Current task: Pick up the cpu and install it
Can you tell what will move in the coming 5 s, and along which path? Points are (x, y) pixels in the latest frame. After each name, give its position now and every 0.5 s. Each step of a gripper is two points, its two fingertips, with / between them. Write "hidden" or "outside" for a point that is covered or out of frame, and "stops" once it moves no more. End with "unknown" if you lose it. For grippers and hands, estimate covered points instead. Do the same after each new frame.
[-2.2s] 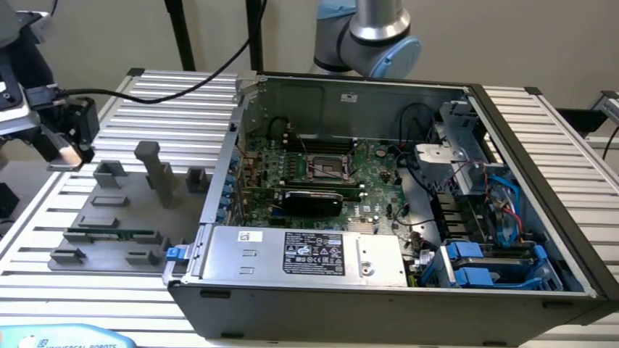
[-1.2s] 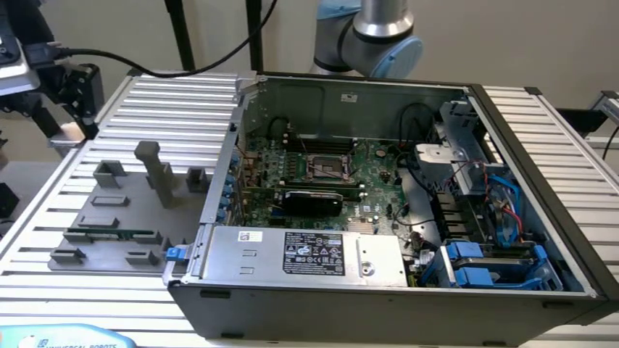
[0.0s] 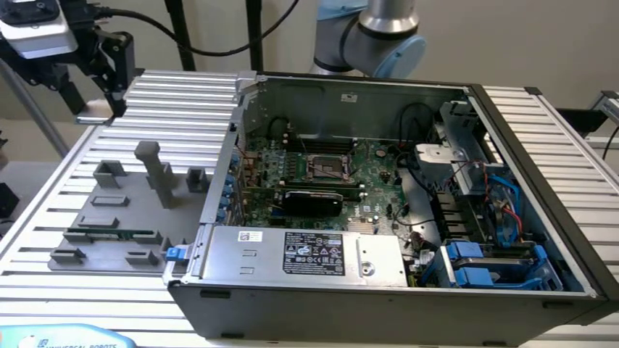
square silver CPU: (96, 112) (113, 107) (131, 105) (149, 104) (168, 104) (187, 104) (205, 103) (223, 102) (242, 101) (261, 101) (278, 102)
gripper: (121, 114)/(85, 112) (137, 108)/(101, 107) (155, 107)/(119, 106) (173, 107)/(137, 105) (192, 106)/(156, 105) (210, 106)/(174, 105) (228, 106)/(192, 104) (245, 105)/(210, 104) (263, 105)/(228, 104) (280, 105)/(246, 104) (297, 106)/(264, 105)

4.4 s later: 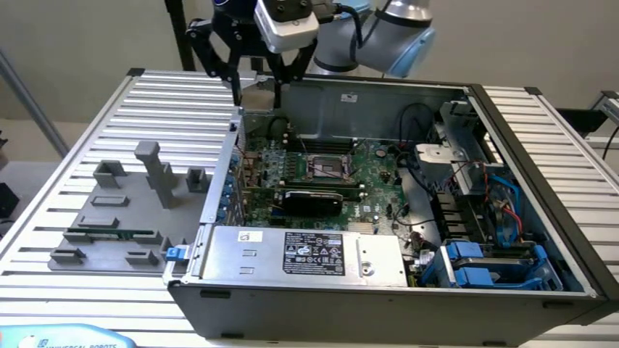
square silver CPU: (257, 101) (275, 102) (290, 102) (300, 102) (307, 101) (313, 101) (318, 101) (325, 103) (335, 106) (337, 109) (338, 112)
gripper: (277, 105)/(242, 103) (294, 106)/(260, 105) (309, 107)/(276, 105) (317, 106)/(286, 104) (323, 105)/(293, 103) (328, 104)/(299, 103) (333, 105)/(305, 103) (338, 105)/(310, 104) (348, 109)/(321, 107) (351, 113)/(324, 112) (350, 115)/(324, 114)

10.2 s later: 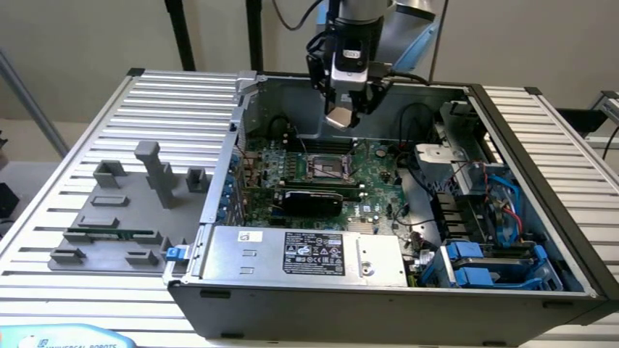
square silver CPU: (340, 118) (340, 120) (340, 123) (340, 127) (340, 130) (340, 132) (340, 135) (340, 137) (340, 140) stops
gripper: (353, 125)/(331, 114) (353, 127)/(332, 116) (352, 130)/(334, 117) (351, 135)/(336, 121) (350, 139)/(337, 123) (349, 142)/(338, 126) (348, 145)/(338, 128) (346, 147)/(339, 131) (345, 150)/(340, 133) (343, 153)/(339, 136) (340, 155)/(337, 139)

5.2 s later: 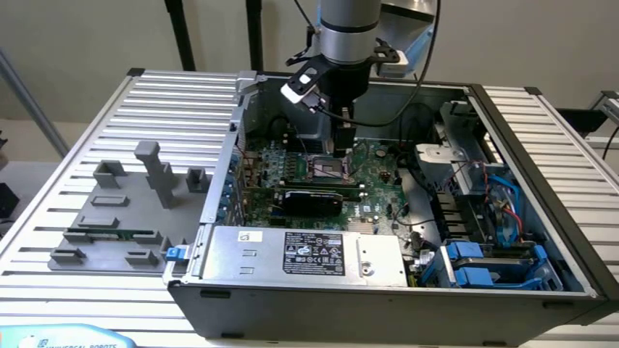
square silver CPU: (338, 145) (335, 147) (333, 150) (333, 151) (332, 153) (331, 155) (331, 158) (330, 160) stops
gripper: (339, 156)/(337, 140) (336, 159)/(334, 142) (334, 161)/(332, 145) (332, 164)/(330, 148) (331, 166)/(330, 149) (330, 165)/(329, 149) (330, 167)/(329, 150) (329, 170)/(328, 154) stops

